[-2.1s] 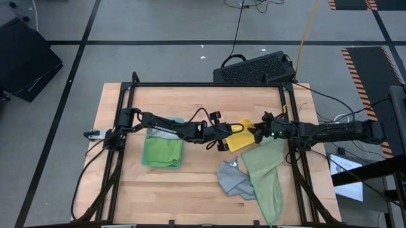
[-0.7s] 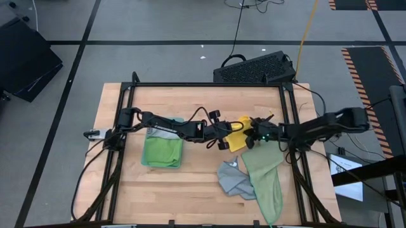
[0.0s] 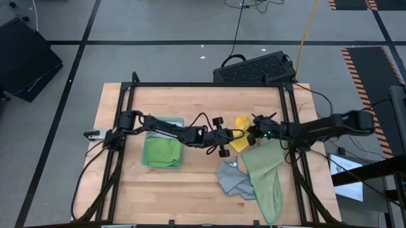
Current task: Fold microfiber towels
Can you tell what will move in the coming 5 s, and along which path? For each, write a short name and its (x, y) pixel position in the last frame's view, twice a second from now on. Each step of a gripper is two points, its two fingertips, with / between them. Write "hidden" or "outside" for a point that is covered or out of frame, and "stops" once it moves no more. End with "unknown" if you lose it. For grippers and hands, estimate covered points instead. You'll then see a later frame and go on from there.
yellow microfiber towel: (240, 134) (243, 136) (245, 138) (247, 138) (248, 138) (247, 139) (246, 139) (247, 139) (248, 139) (247, 140) (240, 137)
robot's left gripper: (234, 135)/(234, 135) (237, 136)/(237, 137) (238, 143)/(238, 146) (242, 140)/(244, 149) (240, 138)/(243, 143) (237, 146)/(239, 150) (235, 127)/(238, 131) (231, 133)/(236, 138) (233, 137)/(238, 141) (236, 144)/(236, 146) (227, 134)/(227, 135)
robot's right gripper: (245, 129)/(245, 129) (249, 136)/(249, 136) (251, 136)/(251, 136) (254, 137)/(254, 137) (256, 134)/(256, 134) (249, 127)/(249, 127) (252, 133)/(252, 133) (247, 131)/(247, 131) (247, 129)/(247, 129) (245, 125)/(245, 125) (247, 124)/(247, 123)

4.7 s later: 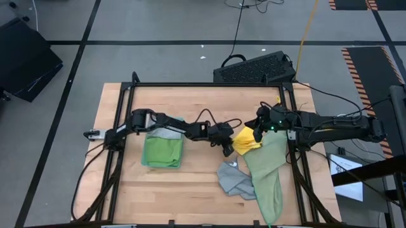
yellow microfiber towel: (246, 141) (236, 135) (230, 135) (225, 139) (222, 141) (226, 141) (229, 141) (228, 140) (218, 141) (184, 146) (169, 153)
robot's left gripper: (234, 142)/(235, 143) (226, 132)/(226, 133) (221, 134)/(221, 135) (219, 137)/(219, 137) (213, 135)/(213, 137) (208, 122)/(211, 132) (222, 116)/(226, 125) (227, 134)/(228, 140) (218, 140)/(218, 140) (179, 142)/(179, 142) (167, 149)/(167, 149)
robot's right gripper: (245, 124)/(245, 124) (244, 119)/(247, 117) (236, 124)/(234, 116) (229, 134)/(226, 126) (228, 136)/(227, 135) (234, 133)/(234, 133) (238, 137)/(237, 136) (237, 136)/(237, 136) (238, 136)/(236, 132) (242, 136)/(240, 131) (240, 131)/(239, 126)

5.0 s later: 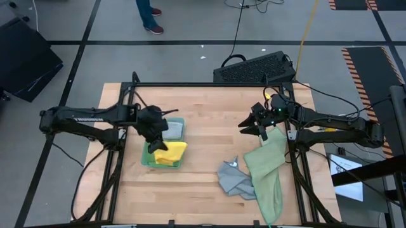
yellow microfiber towel: (169, 153) (164, 153) (160, 151) stops
robot's left gripper: (167, 149)/(167, 149) (160, 148)/(160, 148) (154, 141)/(156, 147) (163, 137)/(164, 141) (170, 143)/(171, 143) (165, 142)/(165, 143) (154, 147)/(154, 147) (163, 144)/(164, 144) (172, 148)/(172, 148) (173, 139)/(173, 139) (191, 137)/(192, 140)

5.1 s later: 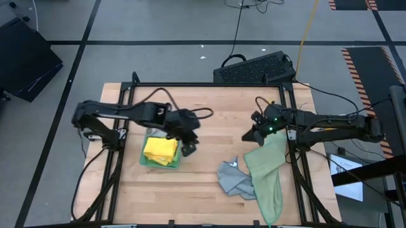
gray microfiber towel with tag: (236, 181) (236, 181) (236, 181) (236, 181) (236, 181) (236, 181) (236, 181) (236, 179) (237, 173) (238, 166) (238, 160)
robot's left gripper: (196, 138)/(198, 143) (221, 152)/(225, 162) (226, 162)/(229, 173) (231, 172)/(231, 173) (231, 155)/(231, 155) (214, 152)/(214, 152) (205, 159)/(205, 159) (199, 157)/(199, 158) (213, 150)/(214, 154) (231, 153)/(233, 166) (229, 145)/(234, 158)
robot's right gripper: (241, 138)/(242, 136) (255, 157)/(255, 154) (258, 163)/(258, 160) (259, 164)/(259, 161) (250, 157)/(249, 154) (247, 162)/(247, 160) (241, 183)/(242, 177) (242, 181)/(242, 180) (240, 166)/(240, 166) (247, 155)/(247, 155) (243, 145)/(243, 145)

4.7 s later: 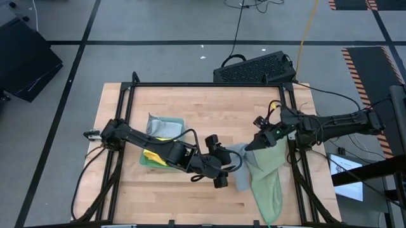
gray microfiber towel with tag: (239, 163) (238, 158) (237, 153) (236, 151) (237, 151) (236, 152) (233, 154) (227, 155) stops
robot's left gripper: (232, 152)/(235, 166) (230, 141)/(235, 154) (226, 141)/(229, 152) (227, 143)/(228, 149) (229, 142)/(229, 145) (227, 137)/(229, 145) (230, 141)/(230, 142) (220, 141)/(220, 141) (217, 138)/(217, 138) stops
robot's right gripper: (245, 150)/(245, 150) (241, 144)/(241, 144) (239, 140)/(239, 140) (239, 140)/(239, 140) (239, 141)/(239, 141) (240, 143)/(240, 143) (240, 143)/(240, 143) (241, 152)/(241, 149) (252, 157)/(251, 150) (254, 165)/(253, 159) (255, 162)/(254, 157)

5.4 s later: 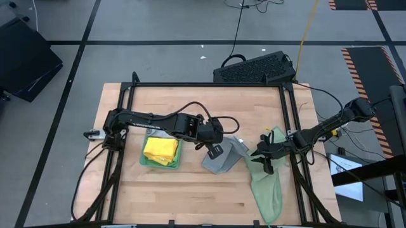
gray microfiber towel with tag: (225, 155) (227, 154) (229, 159) (226, 159) (227, 134) (222, 129) (222, 134) (222, 138) stops
robot's left gripper: (216, 137)/(216, 137) (220, 148)/(220, 148) (212, 168)/(212, 168) (199, 138)/(199, 138) (203, 115)/(203, 115) (202, 107)/(202, 108) (200, 122)/(200, 122) (195, 134)/(195, 134) (198, 137)/(198, 137) (199, 138)/(199, 139) (199, 134)/(201, 141)
robot's right gripper: (251, 161)/(251, 156) (251, 159)/(251, 158) (254, 163)/(254, 163) (254, 139)/(254, 139) (251, 114)/(251, 114) (248, 112)/(248, 112) (248, 128)/(248, 128) (251, 139)/(251, 139) (250, 145)/(250, 145) (250, 146)/(251, 146) (252, 152)/(253, 149)

